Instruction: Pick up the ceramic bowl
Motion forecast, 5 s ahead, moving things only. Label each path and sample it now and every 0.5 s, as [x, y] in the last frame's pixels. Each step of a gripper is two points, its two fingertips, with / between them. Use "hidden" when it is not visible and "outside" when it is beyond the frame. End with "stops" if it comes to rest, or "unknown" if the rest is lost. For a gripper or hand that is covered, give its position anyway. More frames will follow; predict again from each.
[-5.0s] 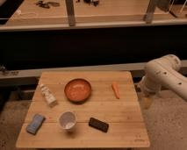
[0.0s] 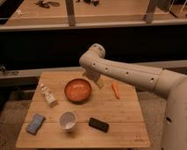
orange ceramic bowl: [78, 91] [78, 90] [78, 90] [78, 89] [79, 89] [79, 88] [79, 88] [79, 87] [79, 87] stops
robot gripper: [101, 88]/[91, 84] [99, 88]/[91, 84] [98, 88]/[91, 85] [97, 88]/[92, 85] [96, 88]/[92, 86] [95, 88]/[92, 86] [94, 88]/[92, 86] [93, 88]/[92, 87] [92, 87]/[92, 87] [91, 87]/[92, 88] [90, 87]/[93, 88]

